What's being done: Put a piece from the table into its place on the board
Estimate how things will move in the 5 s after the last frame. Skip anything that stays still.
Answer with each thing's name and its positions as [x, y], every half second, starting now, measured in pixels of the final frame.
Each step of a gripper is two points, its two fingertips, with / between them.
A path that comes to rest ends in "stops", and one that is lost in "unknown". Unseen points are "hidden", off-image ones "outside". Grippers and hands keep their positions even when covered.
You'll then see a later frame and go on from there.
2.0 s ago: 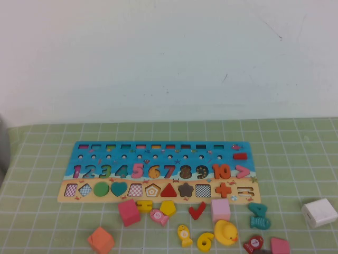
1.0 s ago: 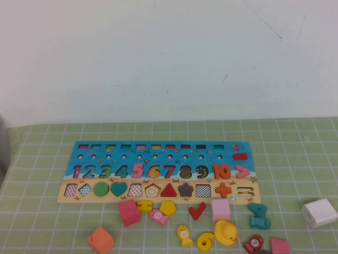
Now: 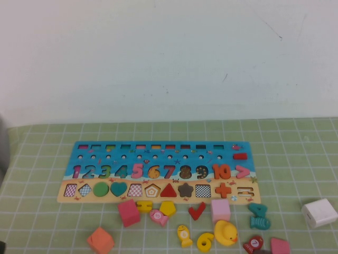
yellow number 6 piece: [205, 242] [205, 242] [205, 242] [205, 242] [205, 242] [205, 242] [204, 243] [193, 227] [169, 188] [151, 158] [152, 164]
yellow fish piece: [184, 236] [184, 236] [184, 236] [184, 236] [184, 236] [184, 236] [184, 236] [183, 236] [180, 235] [177, 235] [177, 235]
robot's left gripper: [2, 246]/[2, 246] [32, 231]/[32, 231] [68, 201]/[68, 201] [152, 212]/[152, 212] [192, 229]/[197, 236] [203, 227]/[218, 246] [198, 235]/[213, 253] [191, 241]/[199, 253] [158, 195]/[169, 202] [150, 154]/[161, 158] [147, 164]/[157, 168]

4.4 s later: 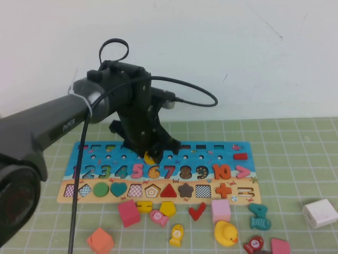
yellow number 6 piece: [151, 157] [152, 163] [153, 169] stops
robot's left gripper: [147, 156]/[159, 160] [148, 161]/[158, 165] [147, 169]/[158, 173] [147, 169]/[159, 174] [143, 166]/[156, 172] [148, 167]/[161, 173] [148, 169]/[161, 174] [148, 127]/[149, 128] [134, 155]/[134, 155] [78, 215]/[78, 215] outside

